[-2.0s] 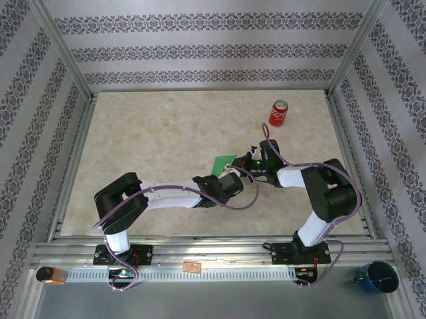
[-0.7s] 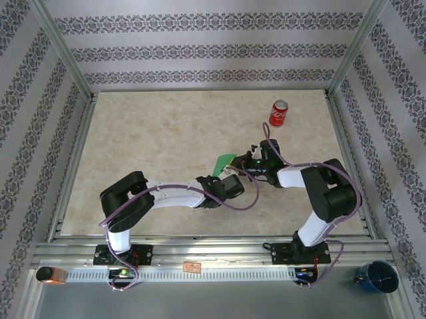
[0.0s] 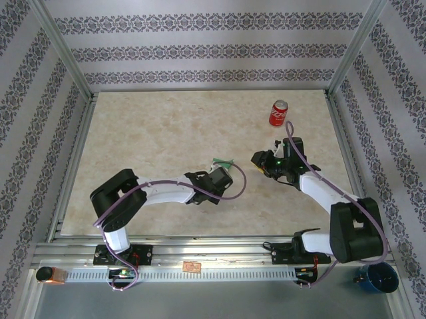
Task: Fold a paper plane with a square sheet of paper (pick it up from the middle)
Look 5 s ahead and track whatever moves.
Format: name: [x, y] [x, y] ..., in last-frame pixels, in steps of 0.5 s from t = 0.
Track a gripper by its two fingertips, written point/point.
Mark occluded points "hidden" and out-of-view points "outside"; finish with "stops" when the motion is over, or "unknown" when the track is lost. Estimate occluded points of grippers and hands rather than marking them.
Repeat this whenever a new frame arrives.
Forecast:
green paper: [223, 166] [226, 170] [229, 174] [231, 177] [234, 176] [236, 175] [236, 174] [236, 174] [235, 172] stops
robot's left gripper: [213, 189]/[213, 189] [217, 188]/[217, 188] [226, 190]/[226, 190] [231, 190]/[231, 190] [235, 188]/[235, 188] [236, 188]/[236, 188] [235, 186]/[235, 186] [235, 186]/[235, 186] [234, 184]/[234, 184] stops
robot's right gripper: [251, 160]/[255, 165] [251, 161]/[256, 166] [245, 166]/[248, 169] [238, 171]/[239, 172] [236, 173]/[237, 174] [236, 172]/[237, 173] [236, 173]/[237, 174] [236, 174]/[237, 175] [236, 172]/[237, 173] [235, 171]/[236, 172] [234, 168]/[235, 169]

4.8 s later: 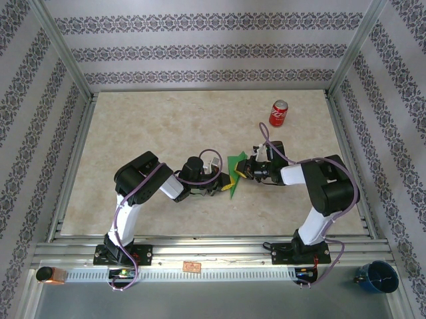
green paper: [235, 170] [234, 170] [232, 170] [229, 170] [229, 170] [228, 171] stops
robot's left gripper: [234, 182]/[234, 182] [234, 182]/[234, 182] [232, 183]/[232, 183] [230, 183]/[230, 183] [230, 183]/[230, 183] [228, 185]/[229, 183] [228, 189]/[231, 188] [228, 190]/[229, 189] [227, 193]/[228, 193] [227, 196]/[228, 196] [227, 198]/[228, 198]

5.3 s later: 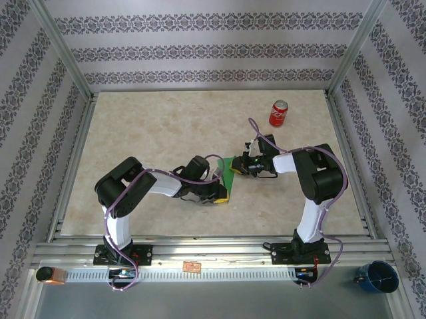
robot's left gripper: [227, 199]/[228, 198] [225, 189]/[228, 188] [237, 178]/[237, 178] [234, 185]/[234, 185] [233, 189]/[233, 189] [234, 193]/[234, 193] [236, 198]/[236, 198] [236, 205]/[236, 205] [231, 208]/[231, 208] [230, 209]/[230, 209] [231, 195]/[233, 194]

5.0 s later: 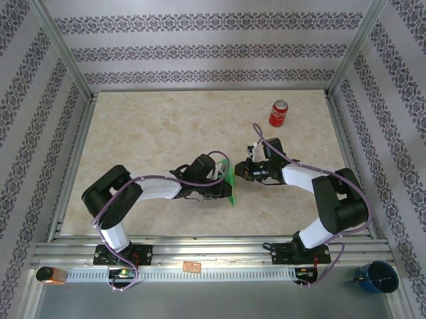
green paper: [228, 179] [224, 180] [222, 180] stops
robot's left gripper: [231, 194]/[233, 194] [224, 185]/[224, 184] [215, 181]/[215, 181] [216, 183]/[216, 183] [216, 183]/[216, 183] [216, 182]/[217, 182] [215, 176]/[216, 175] [221, 178]/[221, 178] stops
robot's right gripper: [232, 173]/[233, 173] [235, 171]/[237, 172] [233, 179]/[234, 180] [227, 178]/[228, 179] [223, 180]/[224, 181] [221, 182]/[222, 182] [221, 181]/[222, 182] [221, 180]/[222, 181] [221, 179]/[223, 180] [222, 183]/[224, 184] [221, 189]/[222, 190]

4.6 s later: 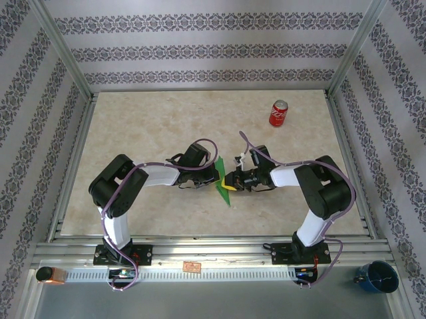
robot's left gripper: [218, 179]/[218, 178] [219, 178]/[219, 178] [222, 176]/[222, 176] [212, 173]/[214, 173] [222, 162]/[222, 162] [216, 178]/[217, 178] [219, 185]/[220, 185] [216, 189]/[216, 189] [220, 188]/[220, 188] [218, 191]/[218, 191] [218, 191]/[218, 191]
robot's right gripper: [222, 184]/[223, 185] [221, 190]/[222, 191] [219, 190]/[221, 191] [219, 190]/[221, 191] [219, 190]/[220, 191] [218, 187]/[219, 188] [218, 185]/[219, 186] [217, 183]/[218, 184] [217, 182]/[218, 183] [217, 182]/[218, 183] [227, 163]/[228, 165]

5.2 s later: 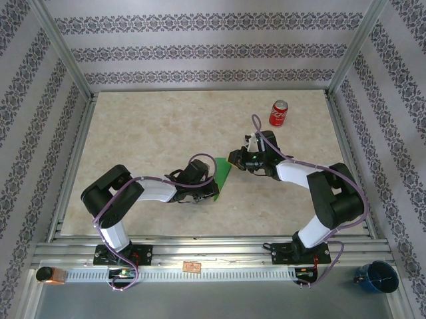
robot's left gripper: [218, 192]/[218, 192] [218, 192]/[218, 192] [218, 193]/[218, 193] [218, 193]/[218, 193] [221, 186]/[222, 186] [227, 177]/[227, 177] [222, 184]/[222, 184] stops
robot's right gripper: [226, 159]/[227, 160] [218, 171]/[219, 171] [226, 165]/[227, 165] [227, 167]/[228, 167] [228, 167]/[229, 168] [228, 167]/[229, 167] [230, 162]/[231, 162] [227, 171]/[227, 172] [234, 163]/[235, 163] [237, 153]/[238, 154] [231, 169]/[232, 169]

